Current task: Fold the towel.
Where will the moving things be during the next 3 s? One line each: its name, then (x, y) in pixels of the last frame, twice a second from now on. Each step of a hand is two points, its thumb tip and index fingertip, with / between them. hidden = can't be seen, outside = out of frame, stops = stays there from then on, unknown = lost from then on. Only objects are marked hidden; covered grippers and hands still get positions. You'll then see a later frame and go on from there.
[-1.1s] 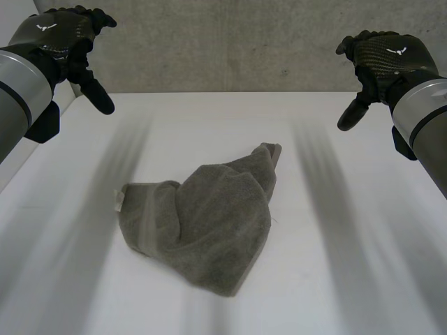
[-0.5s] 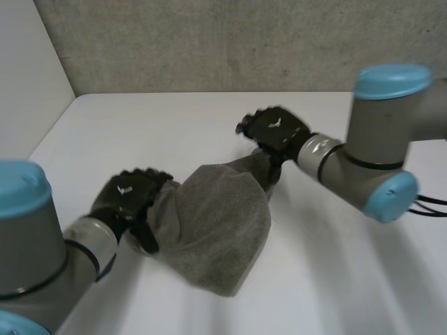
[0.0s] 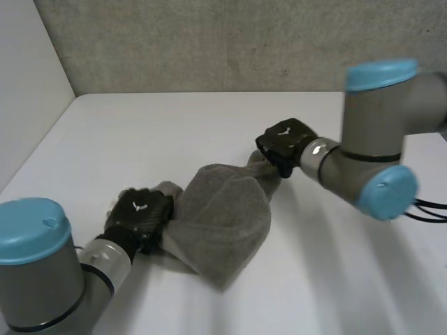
gray towel: (209, 219) (210, 220) (211, 220) (237, 228) (257, 230) (259, 225) (260, 224)
left robot hand: (158, 247)/(169, 210) (158, 241)/(171, 204) (159, 235)/(173, 198) (153, 205)/(166, 177) (147, 221)/(169, 181) (144, 278)/(185, 208) (149, 205)/(179, 135)
right robot hand: (282, 174)/(263, 156) (277, 174)/(260, 155) (272, 173)/(257, 154) (315, 198)/(293, 177) (362, 236)/(321, 204) (388, 271)/(325, 224) (360, 225)/(323, 169)

